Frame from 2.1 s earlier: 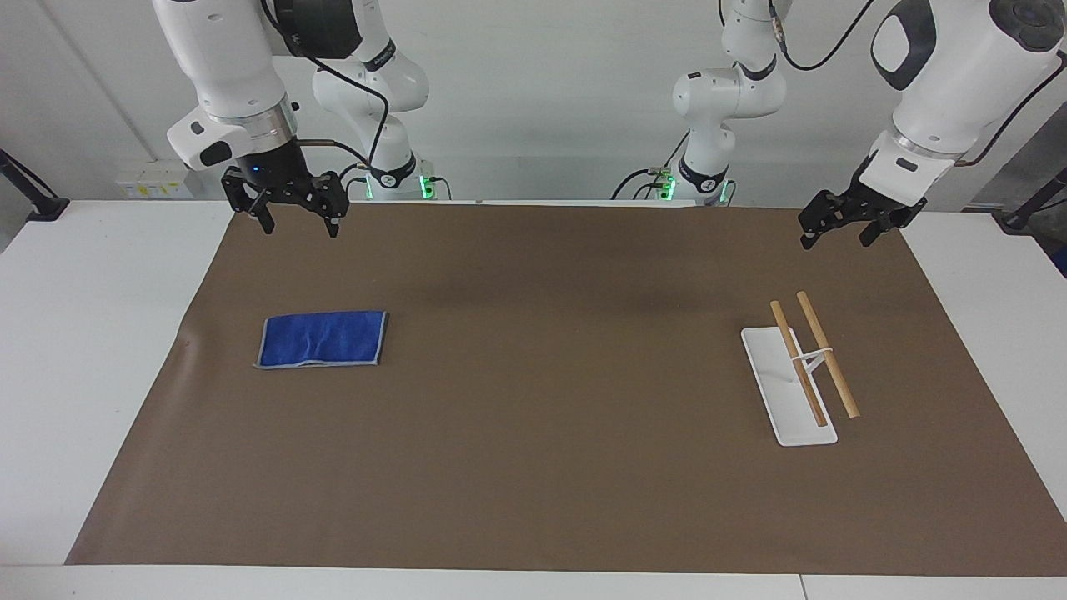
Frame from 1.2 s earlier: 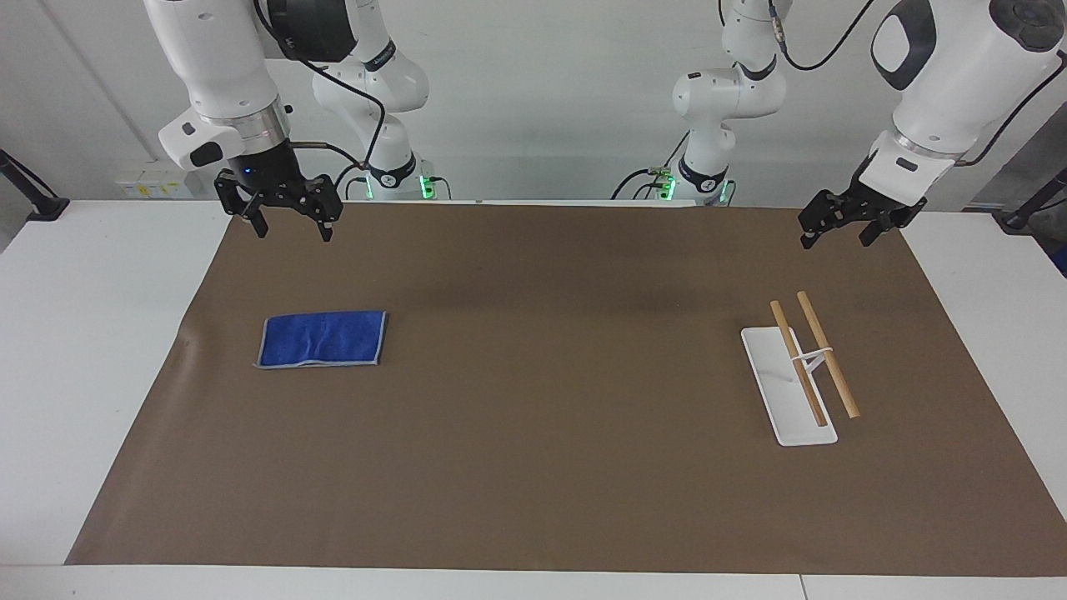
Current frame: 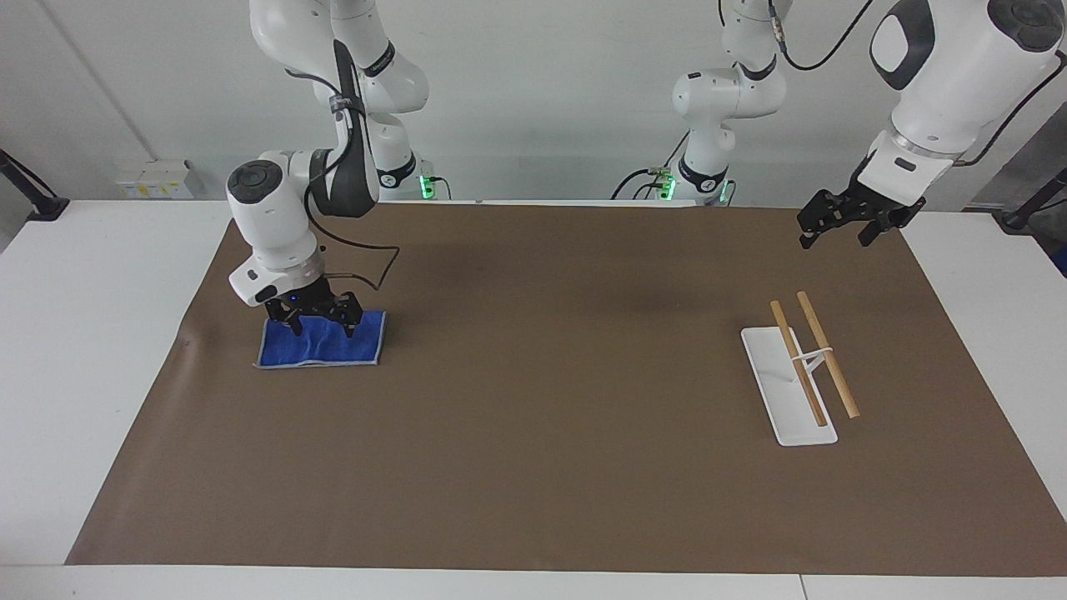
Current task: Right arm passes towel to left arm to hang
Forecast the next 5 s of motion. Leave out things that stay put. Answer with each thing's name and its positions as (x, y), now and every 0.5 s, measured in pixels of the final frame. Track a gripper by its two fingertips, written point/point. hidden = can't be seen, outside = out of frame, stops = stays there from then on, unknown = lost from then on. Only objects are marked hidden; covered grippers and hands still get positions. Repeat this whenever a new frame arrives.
blue towel: (323, 338) (323, 338) (323, 338) (326, 341) (352, 336) (407, 315) (477, 284) (521, 264) (557, 257) (585, 253) (590, 252)
robot's left gripper: (807, 244)/(862, 241) (806, 244)/(861, 241) (805, 244)/(859, 241) (804, 243)/(858, 240) (803, 243)/(858, 240) (800, 242)/(854, 240) (751, 239)/(803, 237) (712, 261)/(752, 260) (674, 266)/(699, 261) (639, 258)/(661, 249) (638, 258)/(651, 241)
robot's right gripper: (300, 332)/(348, 334) (293, 347)/(338, 348) (298, 348)/(342, 349) (313, 351)/(331, 351) (331, 346)/(333, 346) (392, 317)/(394, 317) (462, 286)/(465, 285) (513, 268)/(515, 267) (545, 260)/(546, 259) (579, 257)/(581, 257) (579, 257)/(581, 257)

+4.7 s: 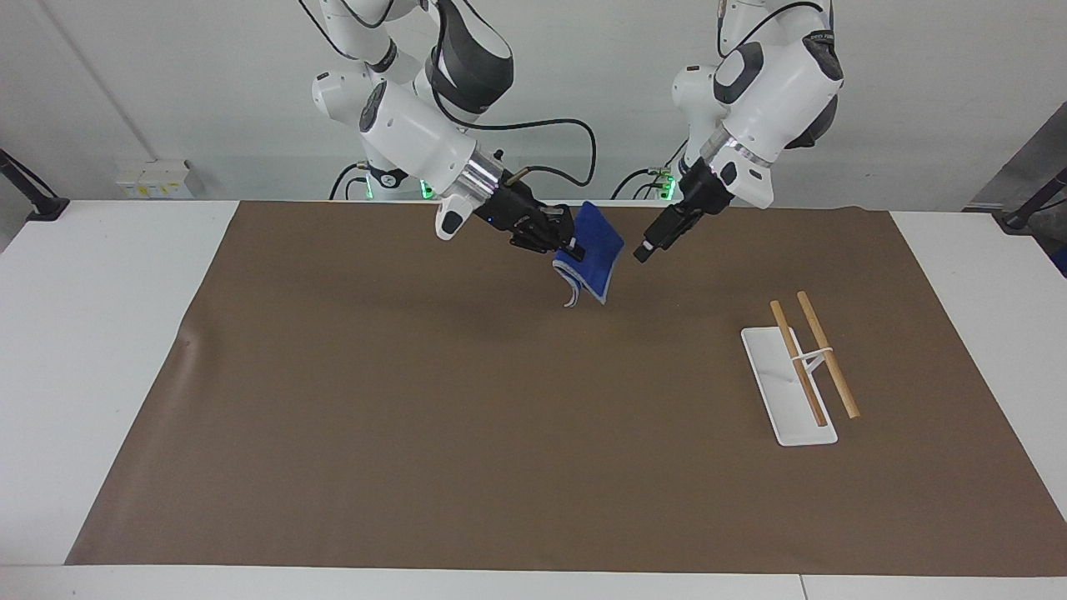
blue towel: (590, 252) (590, 252) (590, 252) (592, 252) (592, 256) (607, 277) (685, 303) (768, 330) (821, 339) (826, 344) (815, 349)
robot's left gripper: (640, 258)/(661, 247) (622, 256)/(631, 237) (604, 253)/(606, 235) (612, 257)/(611, 249) (610, 254)/(610, 254) (616, 258)/(617, 258) (709, 293)/(709, 292) (810, 321)/(810, 320) (883, 326)/(882, 326) (886, 332)/(885, 332) (874, 337)/(874, 337)
robot's right gripper: (579, 258)/(580, 257) (579, 257)/(581, 257) (579, 257)/(581, 257) (578, 258)/(580, 257) (577, 259)/(578, 258) (535, 273)/(566, 264) (408, 274)/(457, 271) (346, 260)/(402, 264) (294, 242)/(352, 249) (290, 237)/(346, 245) (282, 238)/(339, 245)

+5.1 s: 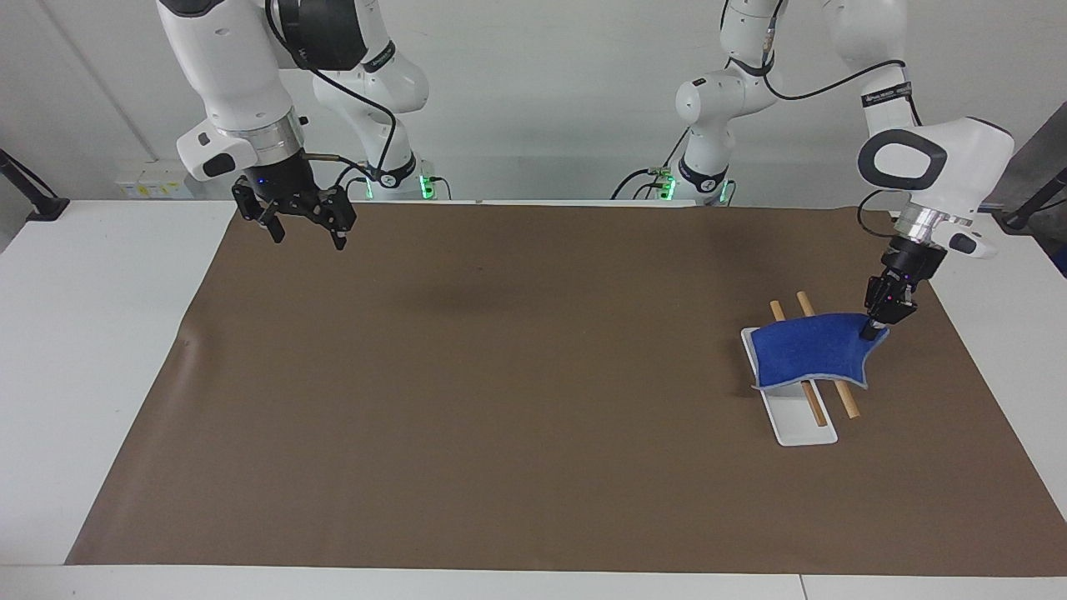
robot's left gripper: (869, 337)/(868, 336) (840, 335)/(839, 335) (825, 336)/(825, 335) (833, 340)/(825, 326) (857, 337)/(850, 325) (892, 318)/(893, 305) (840, 282)/(861, 271) (790, 249)/(821, 244) (803, 239)/(842, 241) (795, 248)/(854, 250) (795, 260)/(853, 259)

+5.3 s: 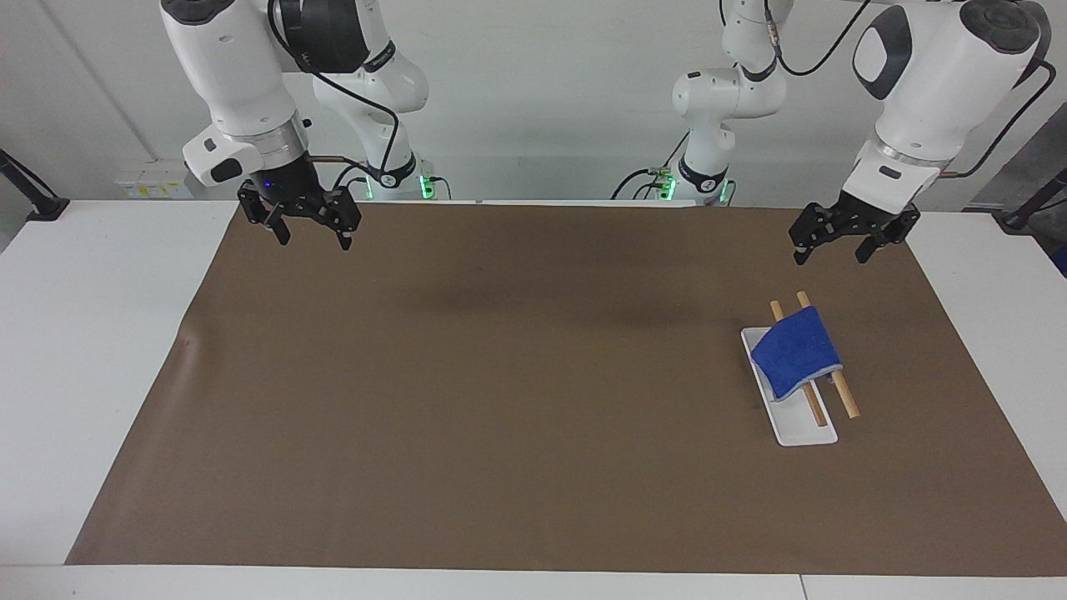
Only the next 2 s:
robot's left gripper: (802, 260)/(859, 258) (827, 261)/(882, 256) stops

